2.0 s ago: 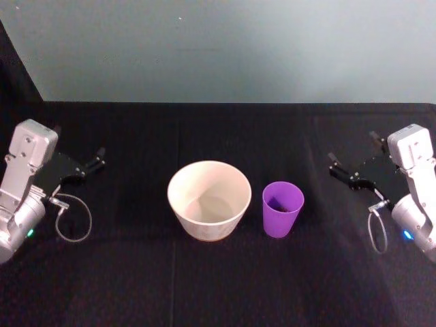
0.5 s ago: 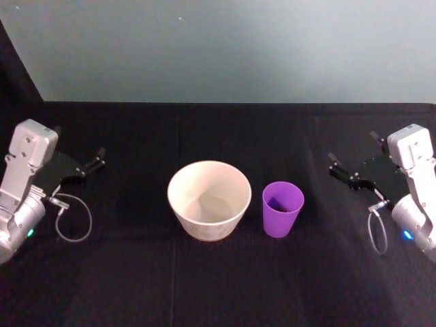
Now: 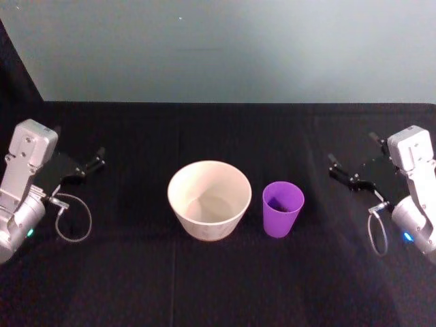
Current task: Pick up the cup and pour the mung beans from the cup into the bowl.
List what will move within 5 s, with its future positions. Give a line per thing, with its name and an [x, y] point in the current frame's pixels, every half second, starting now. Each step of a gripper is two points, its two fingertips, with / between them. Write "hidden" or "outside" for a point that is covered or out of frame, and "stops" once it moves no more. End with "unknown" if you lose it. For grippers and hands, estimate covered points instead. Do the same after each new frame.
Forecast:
purple plastic cup: [282, 208] [282, 208] [282, 208] [282, 208] [282, 208] [282, 208] [281, 208] [281, 207] [283, 197] [290, 172] [295, 155]
robot's right gripper: [331, 160]/[371, 139] [327, 192]/[366, 168] [300, 224]/[335, 196] [271, 229]/[304, 201] [260, 220]/[293, 196] [258, 217]/[291, 194] [259, 210]/[293, 188] [255, 210]/[289, 188] [258, 212]/[287, 193] [266, 193]/[292, 177] [273, 148]/[301, 131]

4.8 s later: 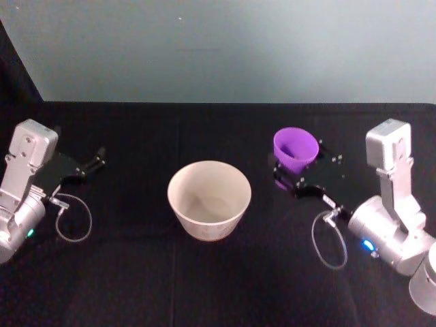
purple plastic cup: [294, 157] [295, 153] [296, 148] [296, 145] [296, 145] [296, 145] [296, 145] [296, 145] [296, 145] [296, 145] [280, 145]
robot's right gripper: [271, 160]/[298, 143] [274, 147]/[302, 130] [273, 148]/[301, 131] [273, 148]/[301, 131] [273, 148]/[301, 131] [273, 148]/[301, 131] [273, 148]/[301, 131] [273, 148]/[301, 131] [273, 148]/[301, 131] [273, 148]/[301, 131] [261, 151]/[288, 128]

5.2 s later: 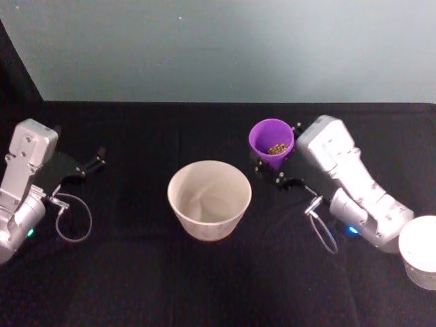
purple plastic cup: [272, 144] [251, 149] [240, 156] [238, 160] [237, 161] [234, 162] stops
green mung beans: [277, 151] hidden hidden hidden hidden hidden [217, 178] [216, 180] [214, 185] [211, 196] [209, 202]
robot's right gripper: [254, 156]/[279, 130] [240, 164]/[257, 132] [230, 172]/[238, 139] [227, 174]/[228, 142] [228, 175]/[225, 144] [227, 174]/[220, 144] [226, 174]/[217, 146] stops

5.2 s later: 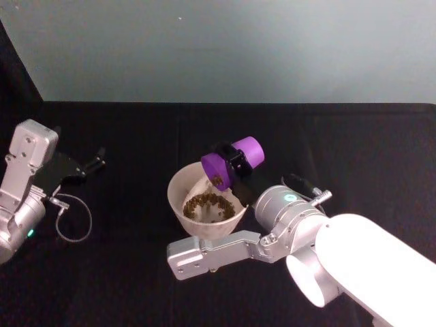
purple plastic cup: [232, 163] [230, 162] [230, 161] [229, 160] [230, 159] [228, 158] [225, 157] [228, 154] [253, 141] [273, 131] [282, 134]
robot's right gripper: [227, 175]/[216, 148] [227, 174]/[215, 148] [226, 174]/[213, 148] [227, 173]/[212, 148] [227, 171]/[212, 147] [231, 170]/[211, 149] [229, 167]/[203, 152] [229, 164]/[208, 144] [248, 152]/[247, 122] [256, 143]/[273, 112] [272, 145]/[300, 123]

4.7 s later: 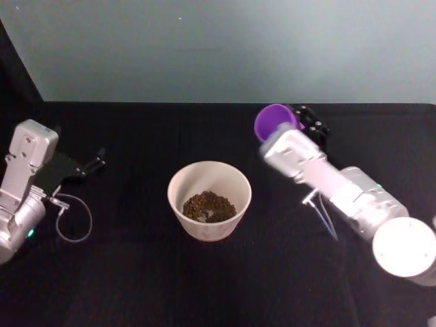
purple plastic cup: [279, 127] [284, 139] [285, 150] [283, 158] [279, 163] stops
robot's right gripper: [265, 140]/[288, 112] [270, 149]/[297, 130] [265, 154]/[290, 140] [263, 158]/[287, 146] [259, 163]/[282, 150] [255, 164]/[285, 148] [259, 141]/[294, 121] [309, 117]/[352, 102] [324, 154]/[365, 141] [323, 162]/[364, 150] [323, 162]/[364, 150]

